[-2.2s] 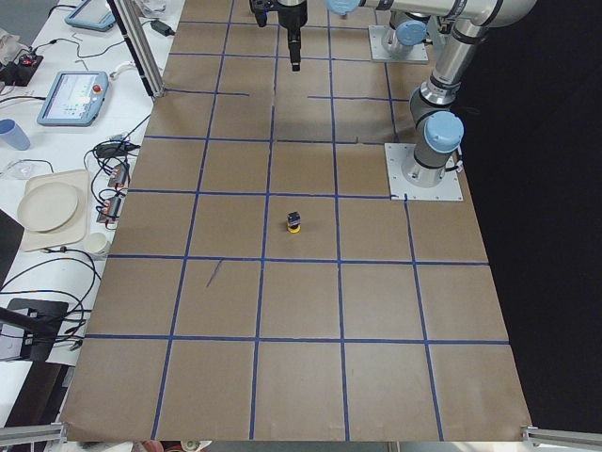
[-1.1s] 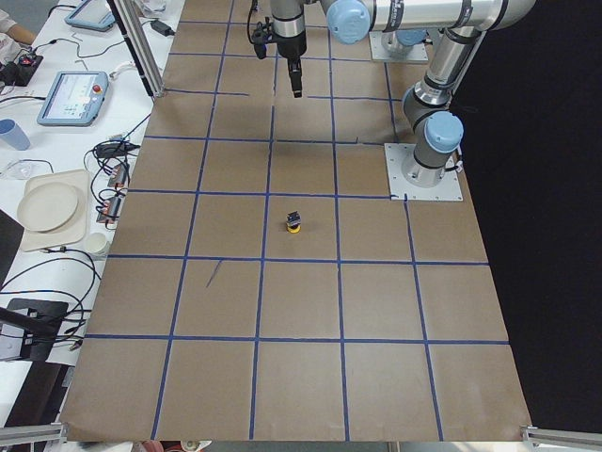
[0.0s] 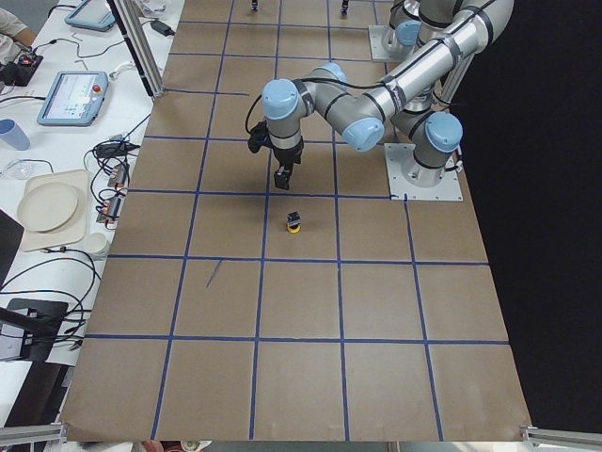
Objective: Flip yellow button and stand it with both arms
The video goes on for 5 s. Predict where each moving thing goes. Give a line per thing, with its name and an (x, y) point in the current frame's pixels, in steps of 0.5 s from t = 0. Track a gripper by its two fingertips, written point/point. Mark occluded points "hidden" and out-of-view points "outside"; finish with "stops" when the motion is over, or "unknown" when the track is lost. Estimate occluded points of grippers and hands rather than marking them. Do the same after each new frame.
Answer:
robot's left gripper: (287, 190)/(298, 166) (281, 213)/(302, 195) (281, 216)/(306, 205) (282, 219)/(308, 211) (284, 224)/(309, 215) (285, 224)/(309, 216) (286, 223)/(307, 216) (290, 221)/(301, 218) (293, 195)/(304, 190) (294, 142)/(302, 134) (289, 81)/(294, 70)

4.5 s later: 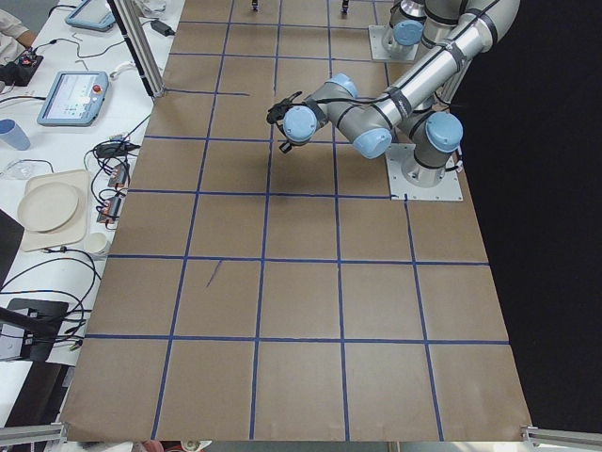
robot's left gripper: (293, 139)/(301, 130) (288, 77)/(293, 66) (293, 22)/(295, 10) (292, 2)/outside outside stops

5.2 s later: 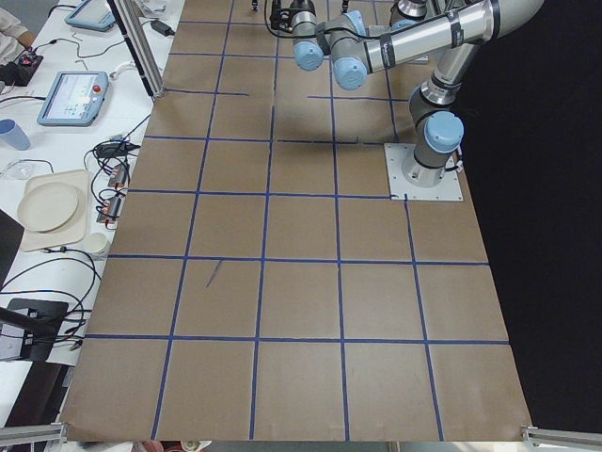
robot's left gripper: outside outside outside (295, 4)/outside (287, 45)/(288, 15) (278, 81)/(283, 54) (276, 78)/(283, 59) (281, 75)/(283, 55) (282, 77)/(282, 57) (279, 76)/(279, 57) (277, 74)/(277, 55)

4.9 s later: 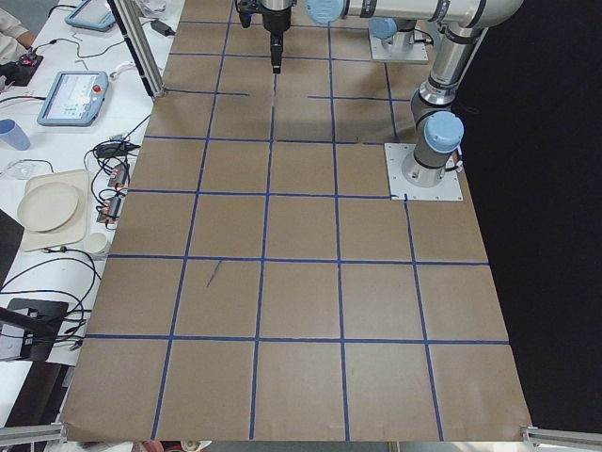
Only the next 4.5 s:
robot's right gripper: outside (295, 1)/outside (295, 2)/(286, 0) outside outside outside outside outside outside outside

